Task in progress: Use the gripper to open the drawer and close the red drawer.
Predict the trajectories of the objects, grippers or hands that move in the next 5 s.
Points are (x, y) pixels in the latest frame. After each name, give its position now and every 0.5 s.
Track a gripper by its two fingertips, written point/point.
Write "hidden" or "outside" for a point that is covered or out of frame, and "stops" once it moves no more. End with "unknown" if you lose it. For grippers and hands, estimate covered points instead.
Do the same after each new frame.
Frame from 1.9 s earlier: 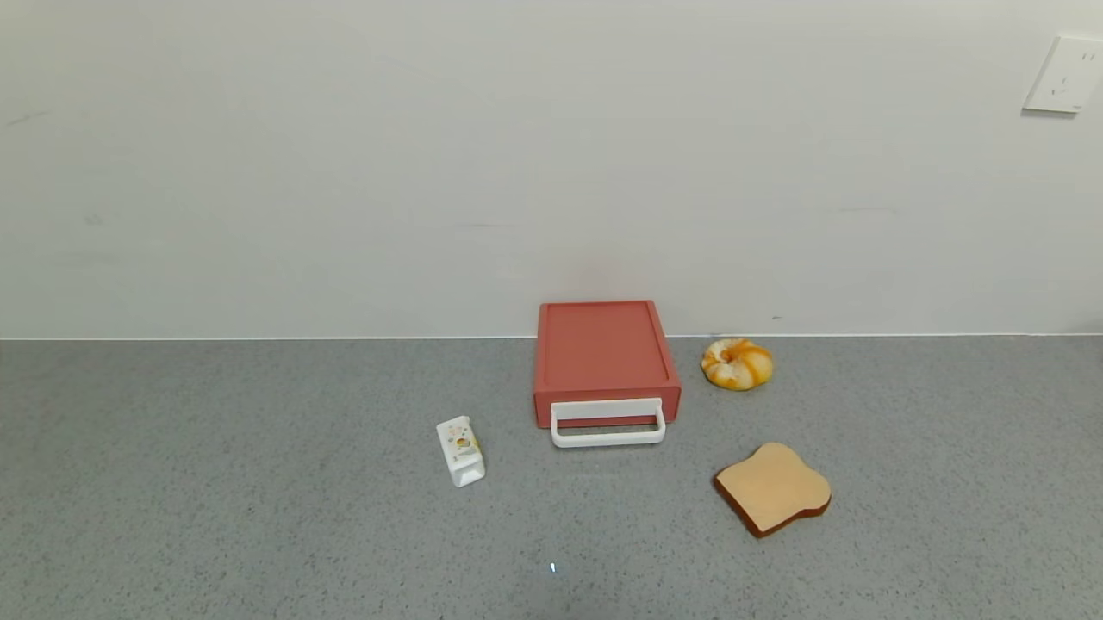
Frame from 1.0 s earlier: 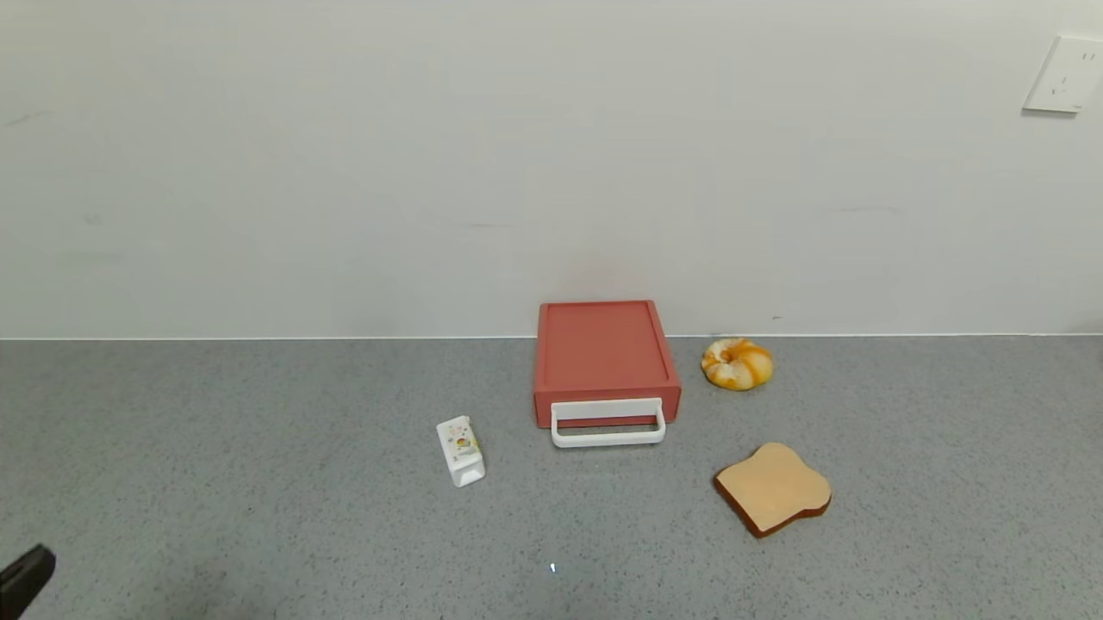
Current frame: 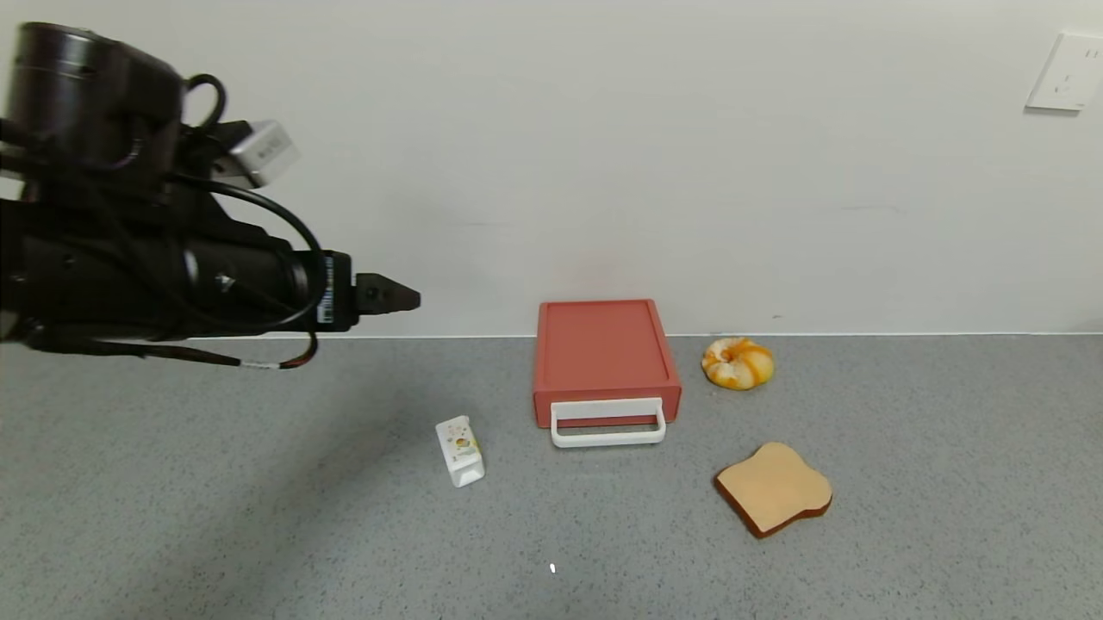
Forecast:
robot's left gripper: (315, 304)/(410, 305) (452, 354)/(539, 354) (523, 393)/(602, 420) (565, 413)/(640, 447) (577, 420)/(656, 438) (583, 437)/(661, 456) (602, 440)/(673, 480) (631, 440)/(695, 489) (642, 438)/(698, 492) (650, 427)/(703, 482) (647, 427)/(699, 482)

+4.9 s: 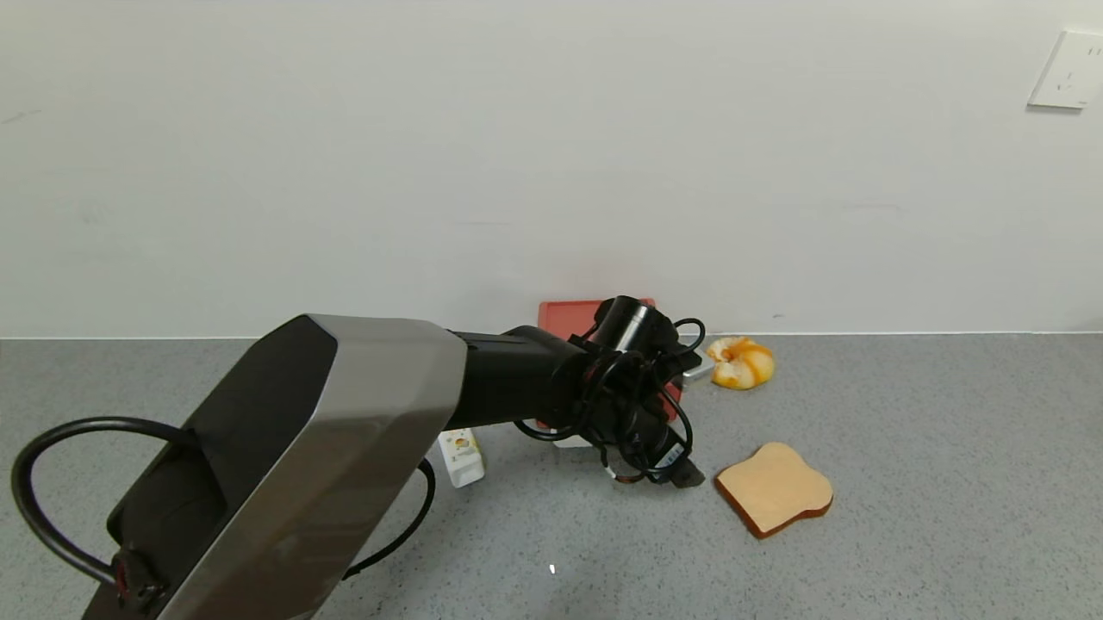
red drawer with white handle: (607, 377) (607, 377) (607, 377) (607, 377) (607, 380) (608, 386) (609, 393) (609, 405) (610, 417) (611, 429) (612, 439)
robot's left gripper: (649, 428)/(701, 483) (627, 428)/(676, 484) (602, 430)/(649, 489) (586, 438)/(631, 499) (582, 442)/(626, 504) (576, 453)/(619, 517) (576, 466)/(620, 533) (577, 483)/(620, 555) (576, 503)/(622, 580) (575, 521)/(626, 601) (578, 535)/(631, 618)

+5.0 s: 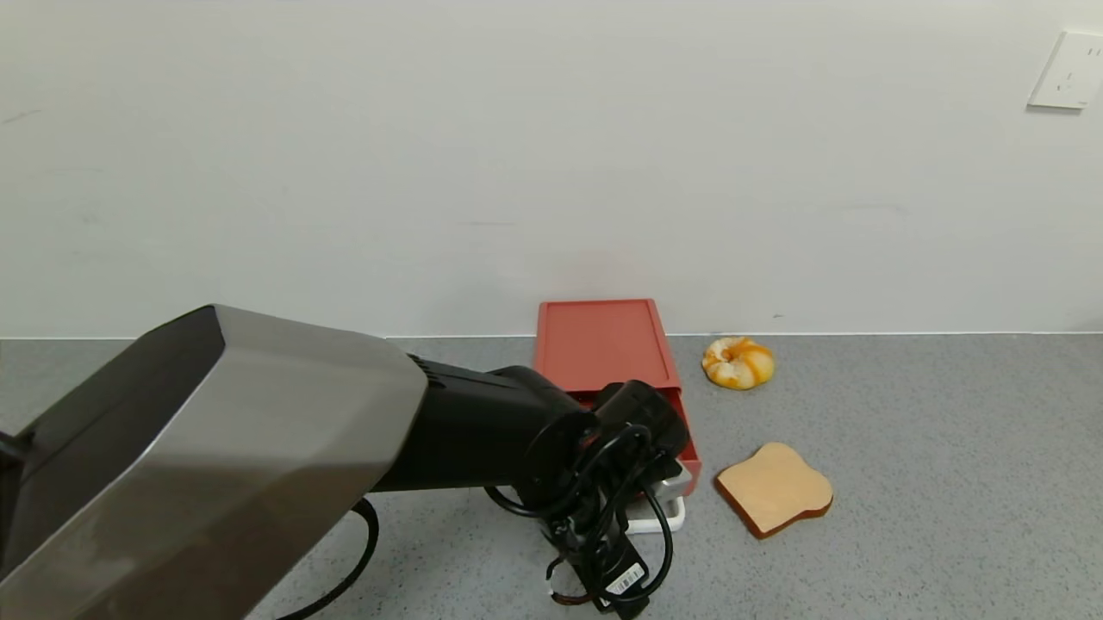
red drawer with white handle: (612, 439) (613, 456) (615, 470) (617, 477) stops
robot's left gripper: (578, 535)/(631, 618) (574, 555)/outside (574, 570)/outside (576, 579)/outside (575, 585)/outside (567, 568)/outside (530, 538)/outside (420, 501)/(515, 568) (363, 444)/(460, 483) (349, 439)/(447, 476) (349, 438)/(447, 475)

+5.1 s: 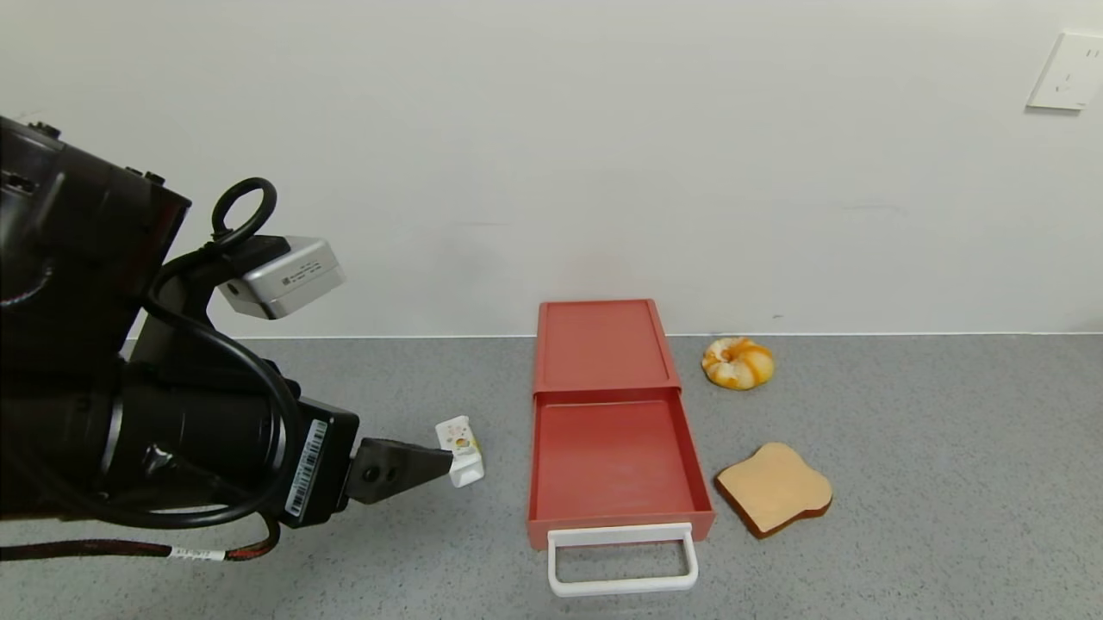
robot's left gripper: (352, 431)/(449, 468) (407, 406)/(505, 442) (488, 463)/(594, 506) (528, 529)/(635, 583) (566, 569)/outside (574, 579)/(682, 617) (572, 578)/(680, 604) (565, 578)/(672, 602) (553, 577)/(660, 586) (556, 568)/(661, 565) (566, 566)/(670, 552)

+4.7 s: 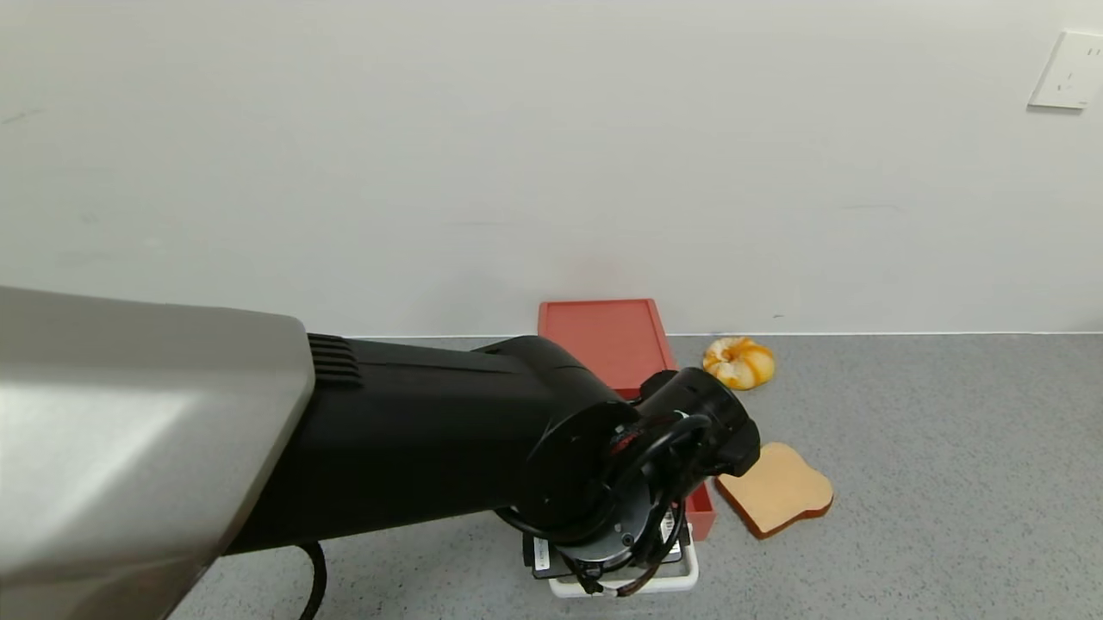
robot's left gripper: (556, 556)/(659, 545) (570, 577)/(673, 560) (565, 594)/(662, 559) (569, 598)/(657, 552) (575, 595)/(658, 541) (572, 612)/(653, 552) (579, 617)/(657, 556) (574, 617)/(652, 557) (572, 615)/(649, 557) (566, 606)/(642, 551) (562, 593)/(638, 540)

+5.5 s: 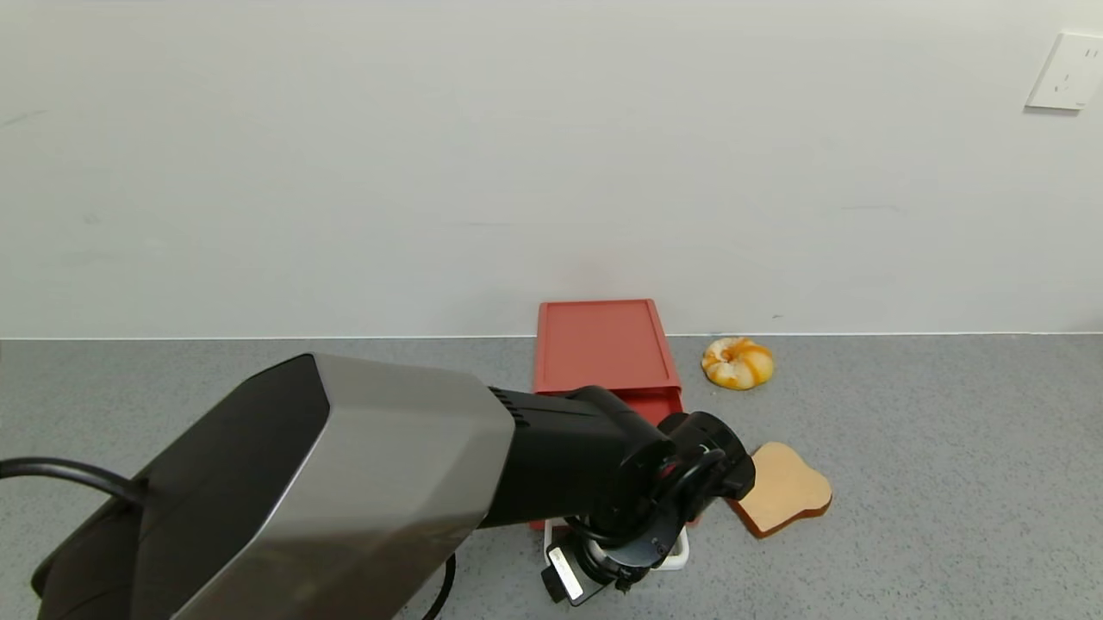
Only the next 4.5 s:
red drawer with white handle: (615, 467) (614, 445) (612, 431) (611, 421) (610, 410) (609, 400) (607, 387) (607, 378) stops
robot's left gripper: (559, 574)/(633, 525) (553, 548)/(625, 503) (550, 530)/(620, 488) (544, 515)/(614, 476) (540, 497)/(608, 461) (532, 485)/(599, 450) (528, 464)/(593, 432) (525, 450)/(590, 419) (521, 440)/(584, 412) (518, 435)/(583, 406)

